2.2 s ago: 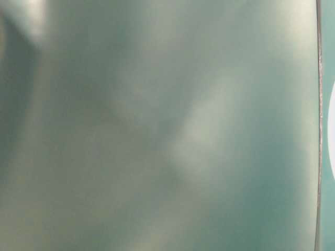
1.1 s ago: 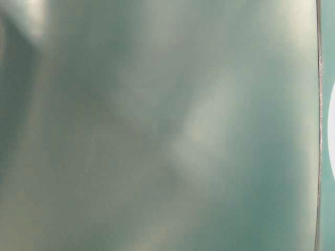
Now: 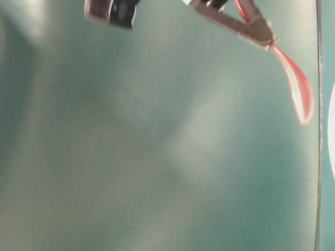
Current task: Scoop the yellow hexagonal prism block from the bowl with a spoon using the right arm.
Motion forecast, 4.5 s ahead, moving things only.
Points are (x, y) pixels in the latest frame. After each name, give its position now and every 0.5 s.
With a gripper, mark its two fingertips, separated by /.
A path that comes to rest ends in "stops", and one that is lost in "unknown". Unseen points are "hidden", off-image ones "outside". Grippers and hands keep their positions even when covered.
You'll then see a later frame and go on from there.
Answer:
red plastic spoon: (287, 69) (310, 66) (327, 61) (331, 61) hidden hidden (298, 136) (272, 125) (239, 112) (213, 101)
yellow hexagonal prism block: hidden hidden hidden hidden hidden hidden (310, 176) (280, 161) (242, 142) (212, 126)
black robot gripper: (270, 46)/(275, 42) (298, 61)/(301, 57) (329, 63)/(332, 59) (334, 75)/(334, 72) (334, 108)/(334, 105) (329, 126)/(329, 122) (293, 121)/(297, 116) (260, 107)/(266, 102) (228, 91)/(236, 86) (202, 77)/(211, 74)

